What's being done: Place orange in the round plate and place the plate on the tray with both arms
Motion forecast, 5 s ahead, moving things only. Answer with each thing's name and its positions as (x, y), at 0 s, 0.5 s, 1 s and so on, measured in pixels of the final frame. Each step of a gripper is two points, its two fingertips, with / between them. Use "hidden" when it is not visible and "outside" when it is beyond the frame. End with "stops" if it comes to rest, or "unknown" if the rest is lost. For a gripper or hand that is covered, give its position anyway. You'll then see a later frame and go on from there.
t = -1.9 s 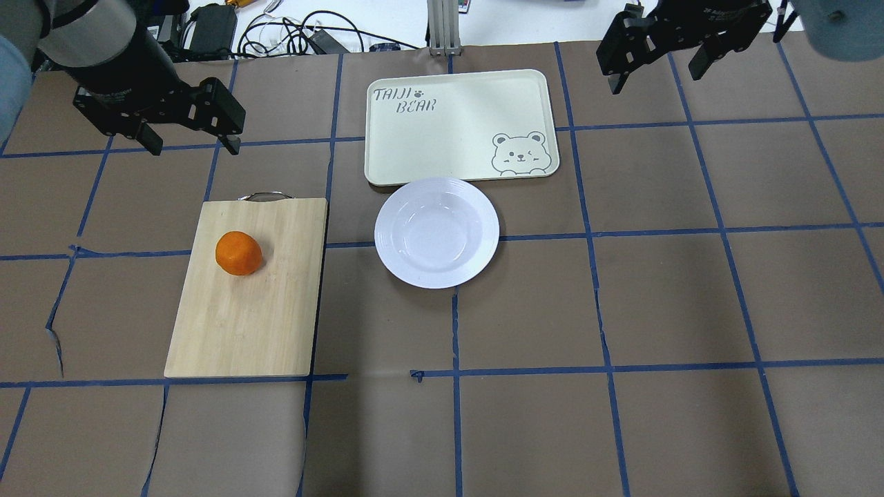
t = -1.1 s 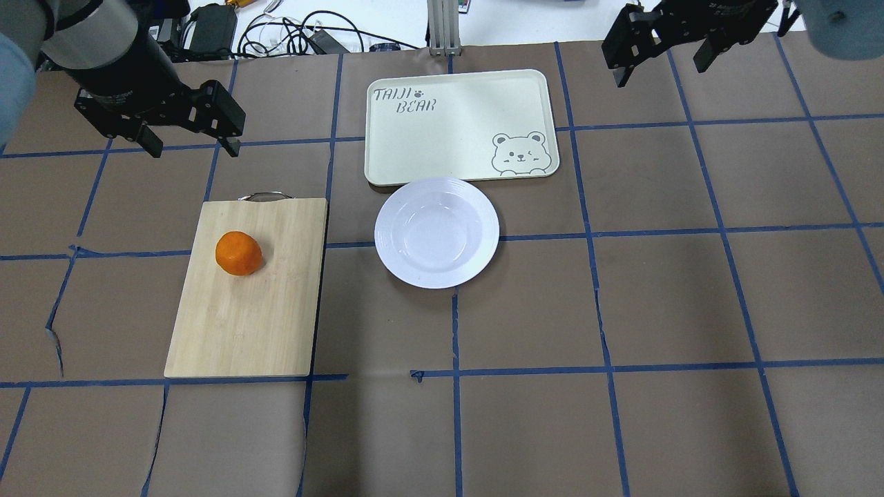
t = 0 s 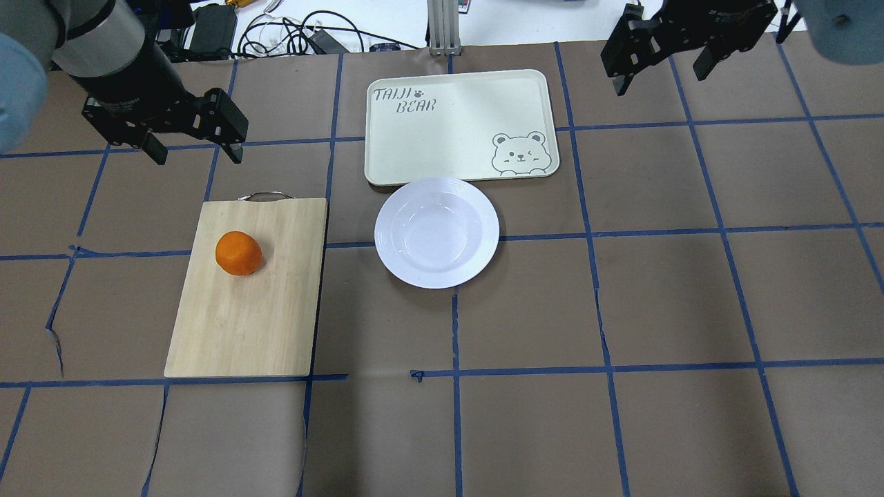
orange: (239, 253) (239, 253) (239, 253) (239, 253) (239, 253) (239, 253) (239, 253) (237, 246) (245, 222) (301, 193) (391, 187)
robot's left gripper: (168, 159)/(237, 158) (171, 161)/(239, 158) (175, 175)/(241, 173) (182, 204)/(240, 200) (185, 227)/(238, 223) (208, 241)/(256, 236) (218, 254)/(265, 249) (228, 258)/(263, 254) (225, 230)/(262, 224) (297, 185)/(334, 172) (391, 202)/(426, 187)
robot's right gripper: (621, 87)/(694, 74) (619, 90)/(692, 78) (619, 91)/(692, 78) (609, 105)/(682, 94) stops

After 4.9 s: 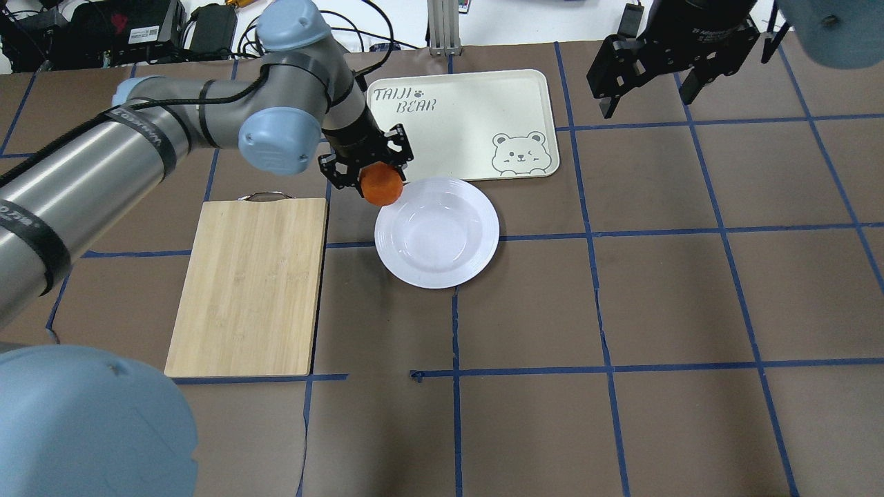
orange: (381, 184) (414, 196) (444, 209) (438, 213) (432, 217) (432, 217) (432, 217) (432, 217) (431, 216) (425, 188) (420, 129)
white round plate: (437, 232) (437, 232) (437, 232) (437, 232) (437, 232) (437, 232) (437, 232) (437, 232) (435, 231) (430, 203) (427, 143)
robot's left gripper: (371, 195)/(406, 180) (415, 216)/(449, 202) (398, 207)/(445, 191) (314, 163)/(366, 150) (228, 153)/(285, 140) (165, 169)/(229, 159) (149, 179)/(214, 168) stops
robot's right gripper: (608, 111)/(680, 99) (608, 112)/(681, 100) (602, 115)/(673, 104) (544, 113)/(603, 113) (481, 136)/(529, 143) (467, 191)/(510, 200) (460, 218)/(501, 229) (457, 228)/(496, 240) (463, 233)/(480, 239) (466, 214)/(470, 215) (461, 148)/(465, 149)

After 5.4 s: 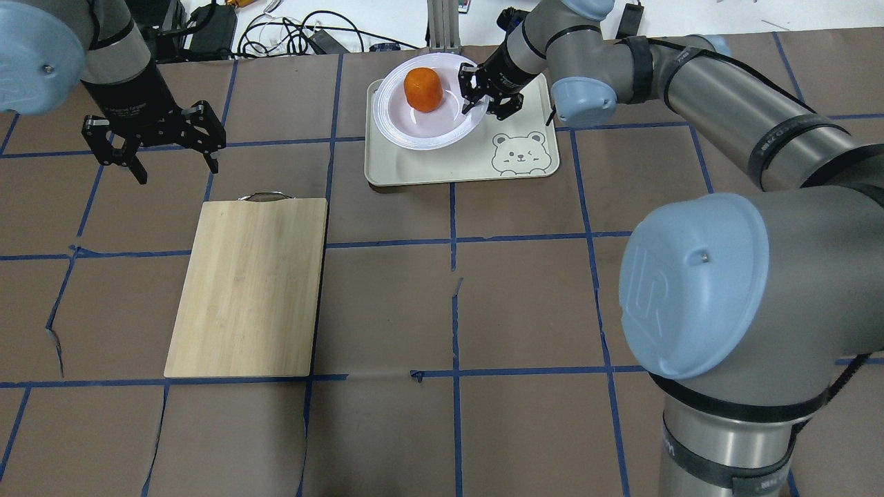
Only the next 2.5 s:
orange: (423, 90) (435, 112) stops
white round plate: (431, 101) (446, 123) stops
robot's right gripper: (466, 109)/(469, 110) (481, 126)/(484, 128) (487, 112)/(510, 124) (525, 77)/(573, 86) (571, 76)/(637, 70) (589, 126)/(659, 112)

